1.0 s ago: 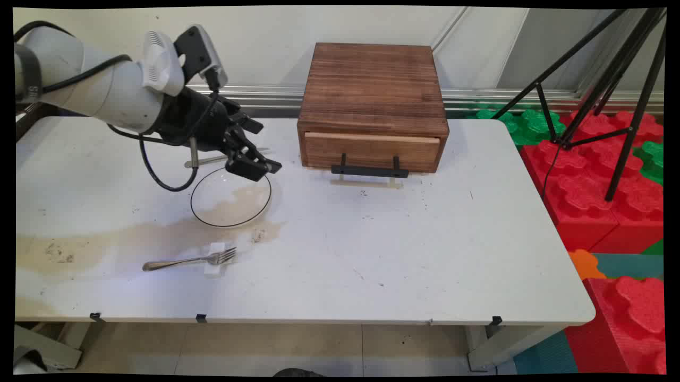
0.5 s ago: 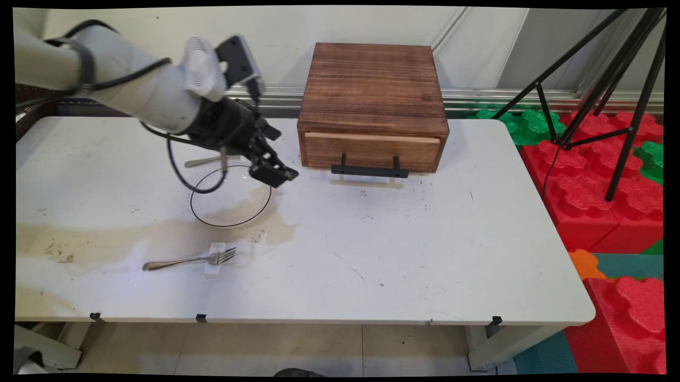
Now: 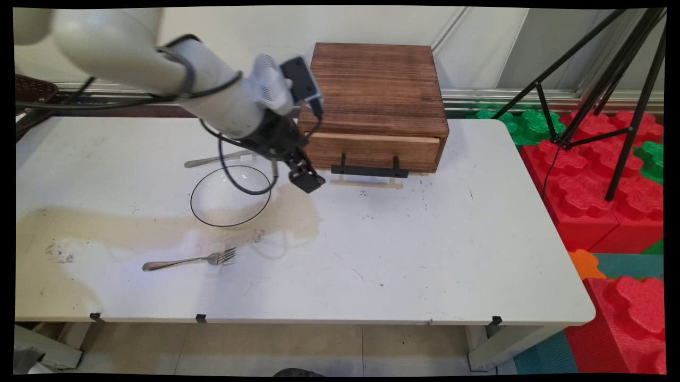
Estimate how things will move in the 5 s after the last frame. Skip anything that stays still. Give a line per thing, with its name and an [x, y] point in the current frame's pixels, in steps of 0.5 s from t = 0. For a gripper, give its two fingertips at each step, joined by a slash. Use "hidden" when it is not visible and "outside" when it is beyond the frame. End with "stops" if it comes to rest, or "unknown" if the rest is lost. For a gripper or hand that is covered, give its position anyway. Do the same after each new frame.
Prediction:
wooden drawer with black handle: [372, 115] [372, 115] [372, 115] [372, 115] [372, 117] [372, 121] [372, 132] [372, 145] [372, 160] [372, 174] [373, 187]
robot gripper: [321, 184]/[305, 142] [347, 184]/[333, 143] [366, 185]/[355, 146] [376, 191]/[366, 152] [380, 201]/[369, 162] [382, 212]/[370, 173] [380, 228]/[369, 187] [378, 246]/[367, 203] [375, 269]/[364, 223] [372, 289]/[362, 241] [370, 309]/[360, 259]

